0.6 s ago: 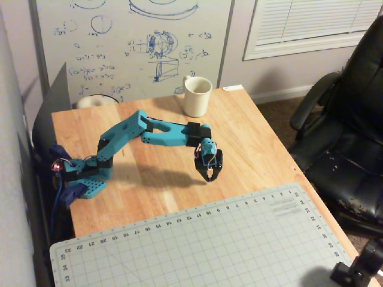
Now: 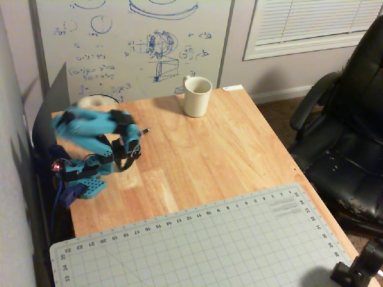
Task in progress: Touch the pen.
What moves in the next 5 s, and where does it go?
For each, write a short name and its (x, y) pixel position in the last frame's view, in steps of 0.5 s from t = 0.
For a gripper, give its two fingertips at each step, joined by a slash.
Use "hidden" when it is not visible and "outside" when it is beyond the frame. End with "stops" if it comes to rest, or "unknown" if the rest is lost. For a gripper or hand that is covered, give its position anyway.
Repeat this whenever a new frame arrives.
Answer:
black robot gripper: (120, 172)/(123, 171) (130, 167)/(133, 166) (138, 163)/(141, 162) (139, 158)/(142, 157) (139, 142)/(142, 140) (140, 138)/(143, 137) (141, 135)/(143, 134) (140, 135)/(142, 133) (138, 136)/(140, 134) stops

